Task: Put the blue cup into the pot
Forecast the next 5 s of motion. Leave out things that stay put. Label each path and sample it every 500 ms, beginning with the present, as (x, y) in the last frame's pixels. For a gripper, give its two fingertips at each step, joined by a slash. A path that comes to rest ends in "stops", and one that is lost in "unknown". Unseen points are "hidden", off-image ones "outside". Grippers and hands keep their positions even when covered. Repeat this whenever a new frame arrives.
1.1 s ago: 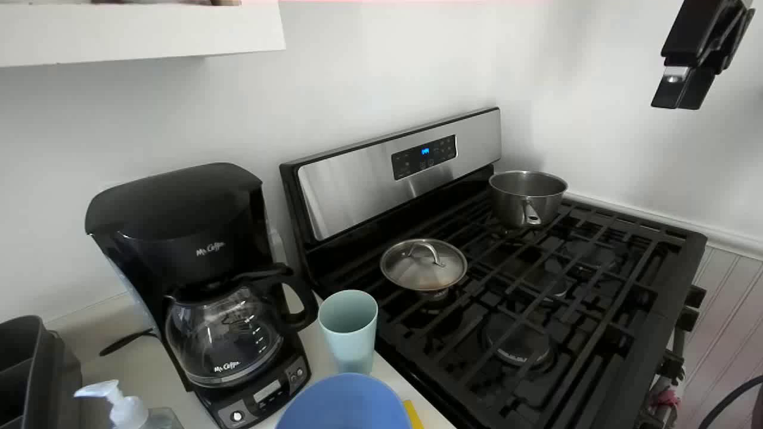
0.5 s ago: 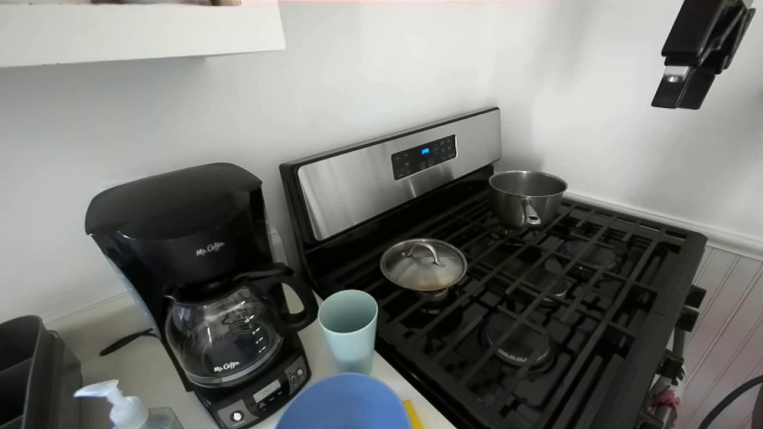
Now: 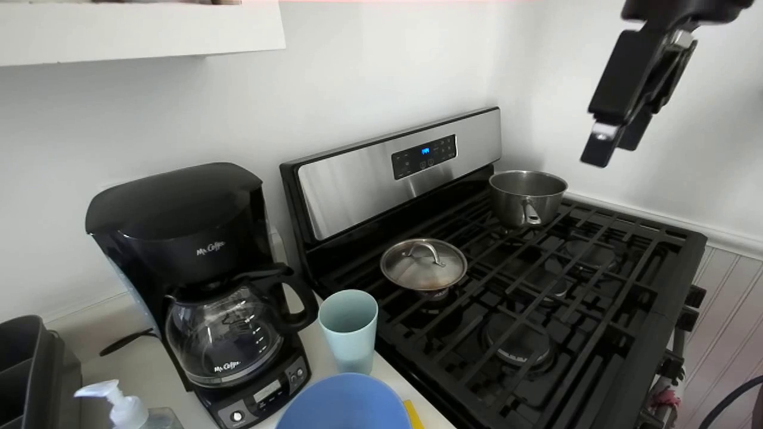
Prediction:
light blue cup: (348, 331) (348, 331) (348, 331) (347, 331) (344, 331) (342, 330) (342, 331) (339, 338) (344, 312) (374, 262) (416, 217)
gripper: (622, 147)/(593, 161) (506, 217)/(456, 246) (492, 232)/(442, 261) (427, 279)/(386, 311) (382, 294)/(342, 321) (376, 296)/(333, 321) (386, 309)/(352, 330) (363, 333)/(350, 341) (359, 312)/(357, 314) (421, 215)/(419, 216) (433, 209)/(431, 210)

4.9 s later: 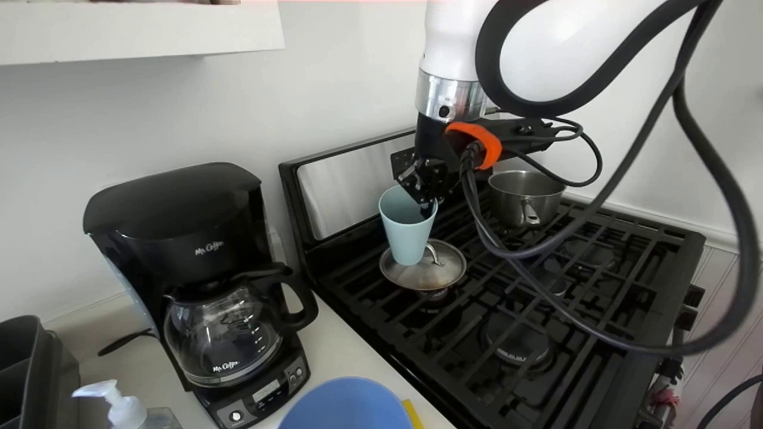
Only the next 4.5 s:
light blue cup: (408, 224) (467, 171) (504, 141) (511, 150) (523, 165) (522, 175) (520, 179) (519, 179) (520, 182) (521, 188)
gripper: (428, 215)/(426, 216) (489, 164)/(487, 164) (523, 135)/(521, 135) (536, 144)/(534, 144) (554, 161)/(553, 161) (536, 172)/(534, 172) (536, 178)/(535, 178) (535, 177)/(534, 176) (534, 178)/(532, 178) (536, 184)/(533, 183)

